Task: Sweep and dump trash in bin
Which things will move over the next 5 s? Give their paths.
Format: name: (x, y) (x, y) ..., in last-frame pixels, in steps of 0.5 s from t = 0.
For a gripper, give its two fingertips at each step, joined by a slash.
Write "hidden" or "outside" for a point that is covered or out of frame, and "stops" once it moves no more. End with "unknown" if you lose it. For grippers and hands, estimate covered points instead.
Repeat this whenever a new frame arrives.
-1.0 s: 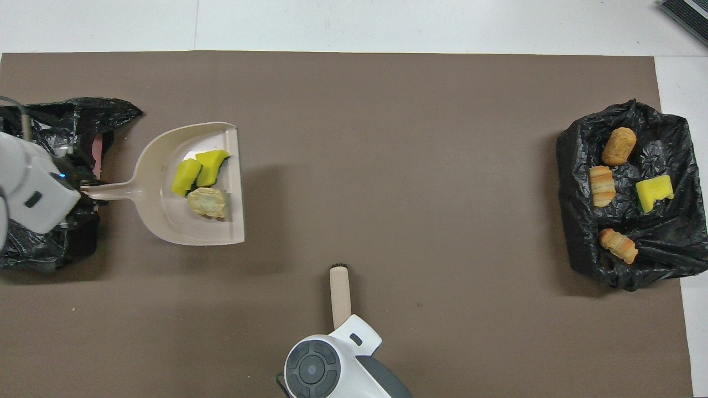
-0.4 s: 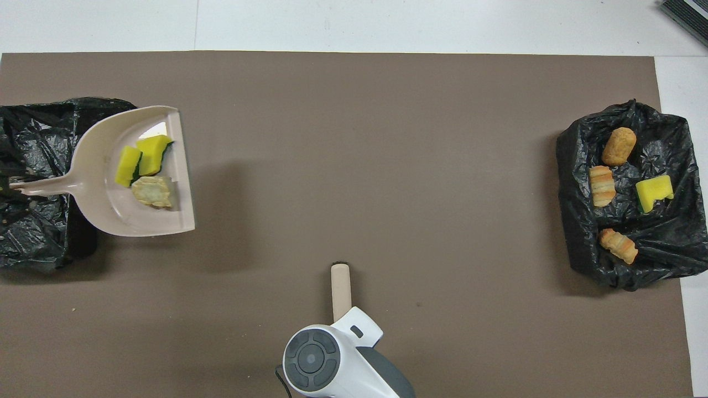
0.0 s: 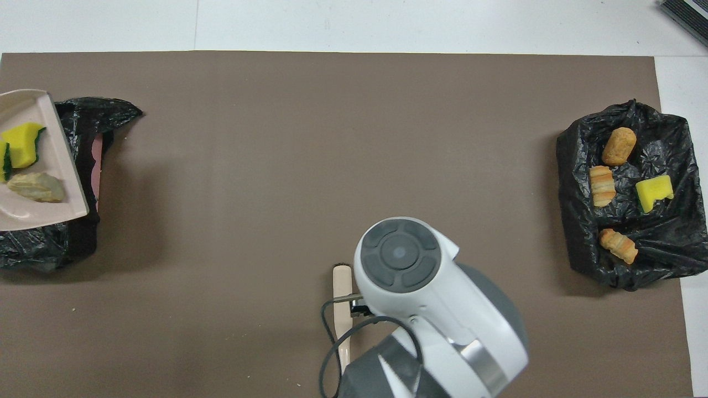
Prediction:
beige dustpan: (18, 161) (5, 175) hidden hidden hidden hidden (82, 145) (206, 133) (291, 135) (315, 139) (333, 143)
pale bread piece: (35, 187) hidden (28, 186) (30, 162) (29, 159) (29, 159) hidden hidden (29, 159) stops
yellow sponge piece: (22, 144) hidden hidden hidden (2, 186) (0, 182) (0, 182) hidden (0, 182) stops
robot's left gripper: outside outside outside outside outside outside (60, 189)/(48, 176) (178, 192)/(163, 185) (288, 191)/(273, 190) (331, 194)/(317, 195) (341, 194)/(328, 194)
robot's right gripper: (436, 293)/(384, 300) (530, 231)/(477, 246) (624, 207)/(568, 217) (673, 188)/(614, 192) (666, 186)/(607, 191) stops

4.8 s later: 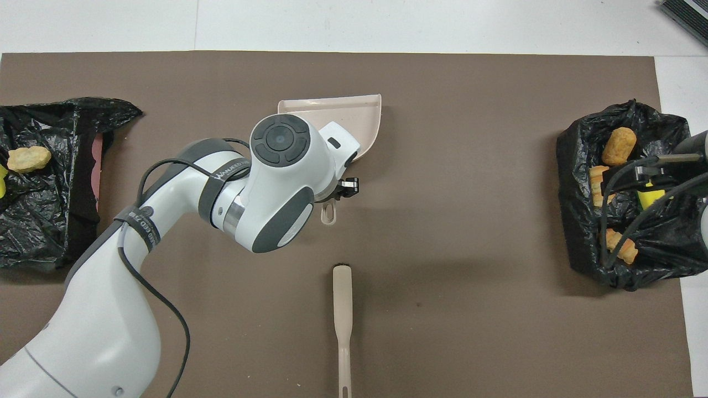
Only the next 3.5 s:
beige dustpan: (331, 142) (345, 149) (359, 156) stops
robot's left gripper: (336, 193)/(322, 194) (357, 206)/(343, 205) (349, 191)/(307, 190) (261, 180)/(210, 173) (114, 194)/(53, 180) (37, 196)/outside stops

